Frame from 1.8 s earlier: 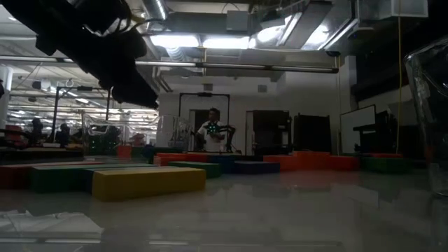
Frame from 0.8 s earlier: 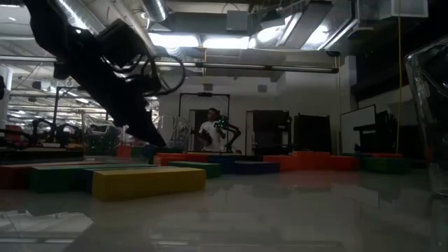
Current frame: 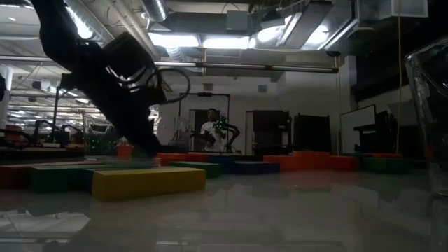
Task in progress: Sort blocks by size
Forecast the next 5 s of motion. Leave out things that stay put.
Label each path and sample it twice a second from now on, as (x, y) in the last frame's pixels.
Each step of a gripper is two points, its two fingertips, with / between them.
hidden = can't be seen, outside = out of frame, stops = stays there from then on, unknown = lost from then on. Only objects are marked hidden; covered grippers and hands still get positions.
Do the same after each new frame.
green block: (148, 157) (204, 74) hidden hidden hidden hidden hidden hidden hidden hidden hidden
robot's left gripper: (164, 159)/(165, 159) (195, 87)/(193, 78) (184, 50)/(180, 35) (187, 23)/(183, 8) (185, 22)/(181, 6) (184, 25)/(180, 8) (181, 13)/outside outside outside (182, 7)/outside (191, 34)/(178, 7)

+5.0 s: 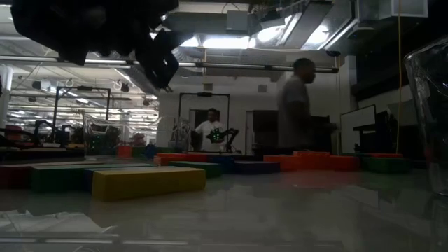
orange block: (175, 161) (175, 161) (175, 161) (175, 161) (175, 161) (175, 161) (175, 161) (175, 161) (172, 161) (165, 161) (160, 161)
red block: (182, 159) (182, 159) (182, 159) (182, 159) (182, 159) (182, 159) (182, 159) (182, 159) (179, 159) (173, 159) (167, 159)
robot's left gripper: (191, 34)/(178, 7) (189, 51)/(176, 28) (180, 100)/(165, 93) (163, 119)/(151, 111) (84, 121)/(58, 106) (85, 119)/(59, 104) (87, 121)/(62, 106) stops
robot's right gripper: outside outside outside outside outside (219, 52)/(209, 59) (184, 126)/(204, 129) (190, 146)/(213, 142) (199, 165)/(216, 160) (205, 158)/(205, 158) (201, 159)/(206, 157)

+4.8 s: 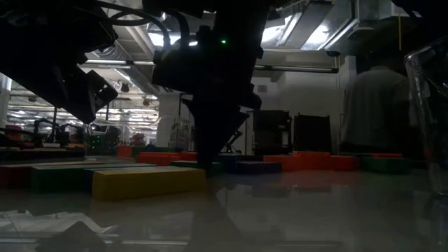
green block: (197, 169) (197, 169) (197, 169) (197, 169) (209, 138) (232, 78) hidden hidden hidden hidden hidden
robot's left gripper: (88, 121)/(63, 107) (88, 121)/(63, 107) (88, 120)/(63, 107) (88, 121)/(64, 107) (88, 120)/(63, 106) (91, 120)/(68, 107) (105, 117)/(84, 105) (116, 105)/(97, 93) (143, 95)/(133, 85) (152, 128)/(147, 129) (152, 150)/(149, 155)
robot's right gripper: (203, 159)/(206, 158) (194, 152)/(205, 150) (191, 143)/(203, 138) (192, 164)/(205, 161) (198, 150)/(205, 151) (260, 51)/(262, 62) outside outside outside outside outside

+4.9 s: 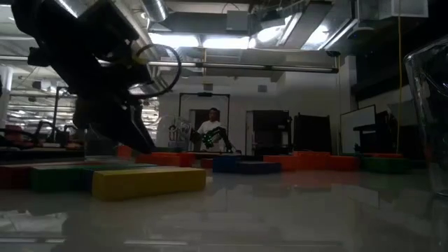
orange block: (160, 161) (165, 161) (165, 161) (165, 161) (165, 161) (169, 161) (174, 162) (174, 162) (175, 162) (176, 162) (206, 109)
red block: (167, 159) (175, 159) (176, 159) (176, 159) (176, 159) (177, 159) (178, 159) stops
robot's left gripper: (152, 148)/(149, 152) (154, 158)/(151, 162) (151, 160)/(143, 161) (157, 152)/(149, 154) (158, 153)/(149, 155) (158, 154)/(147, 157) (169, 152)/(158, 156) (176, 133)/(165, 135) (177, 137)/(166, 140) (172, 168)/(160, 173) (195, 139)/(189, 136)

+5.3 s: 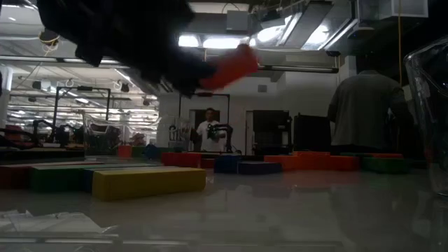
orange block: (227, 69) (231, 43) (235, 17) (242, 10) (314, 8) hidden hidden hidden hidden hidden hidden
robot's left gripper: (222, 85)/(214, 77) (237, 28)/(225, 15) (236, 13)/outside (236, 15)/(223, 1) (238, 47)/(228, 33) (230, 72)/(218, 65) (229, 76)/(217, 70) (225, 69)/(213, 62) (185, 71)/(176, 64) (167, 70)/(162, 64) (161, 80)/(156, 75)
robot's right gripper: outside outside outside outside outside outside outside outside (291, 14)/(298, 18) (287, 92)/(301, 92) (291, 139)/(307, 138)

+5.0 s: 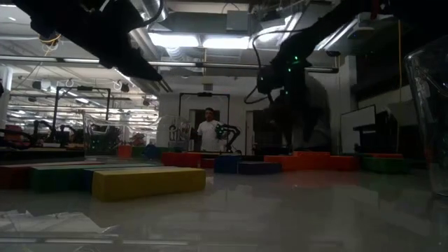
robot's left gripper: (161, 80)/(156, 75) (160, 81)/(155, 76) (160, 81)/(155, 76) (160, 81)/(155, 76) (156, 86)/(150, 82) (156, 86)/(150, 82) (156, 86)/(150, 82) (153, 89)/(147, 86) (153, 89)/(147, 86) (154, 82)/(149, 77) (153, 69)/(148, 63)
robot's right gripper: (291, 139)/(307, 138) (292, 144)/(310, 143) (282, 143)/(301, 143) (274, 142)/(295, 142) (270, 153)/(291, 151) (259, 149)/(280, 151) (259, 154)/(278, 157) (262, 155)/(275, 158) (256, 156)/(268, 158) (189, 108)/(196, 118) (184, 97)/(191, 106)

